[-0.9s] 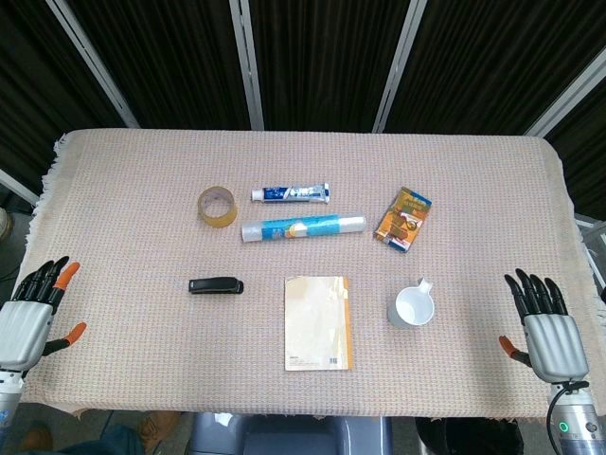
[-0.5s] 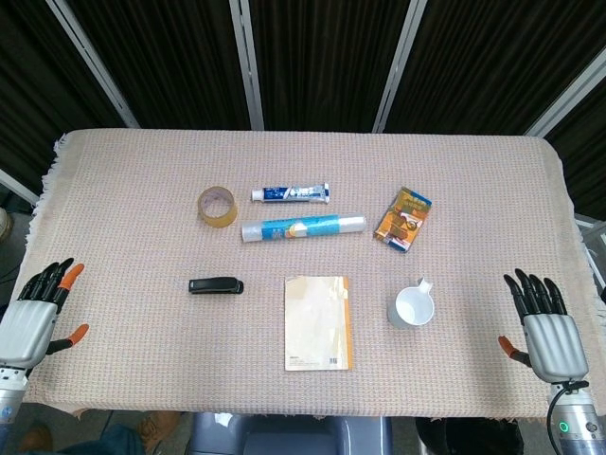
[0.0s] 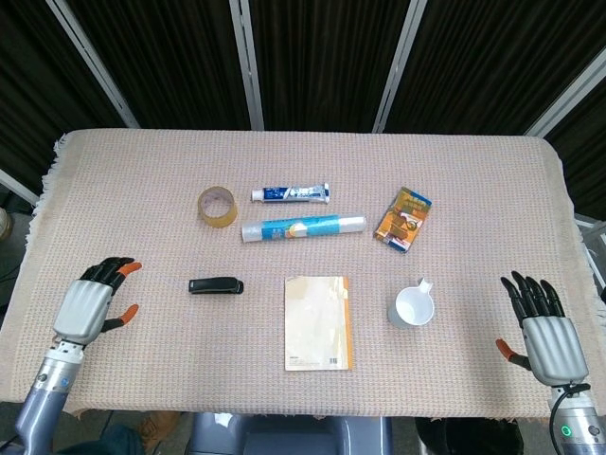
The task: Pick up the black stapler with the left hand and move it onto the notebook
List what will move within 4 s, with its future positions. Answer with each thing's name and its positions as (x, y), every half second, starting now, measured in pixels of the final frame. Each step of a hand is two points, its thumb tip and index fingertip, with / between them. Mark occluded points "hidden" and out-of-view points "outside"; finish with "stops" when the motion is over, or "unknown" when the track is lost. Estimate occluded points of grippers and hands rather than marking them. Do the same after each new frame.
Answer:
black stapler: (216, 285) (216, 285) (216, 285) (217, 285) (227, 284) (268, 280) (321, 300) (329, 308) (328, 309)
left hand: (137, 306)/(141, 265) (176, 304)/(184, 268) (207, 299)/(217, 270) (222, 292)/(227, 273) (231, 292)/(236, 275) (271, 290)/(279, 273) (322, 310)/(333, 294) (330, 317)/(342, 301) (325, 323)/(352, 282)
right hand: (497, 340)/(502, 278) (499, 342)/(505, 279) (499, 344)/(504, 280) (498, 345)/(502, 281) (497, 345)/(501, 281) (498, 347)/(503, 283) (521, 355)/(535, 289) (526, 351)/(543, 285) (526, 351)/(542, 285)

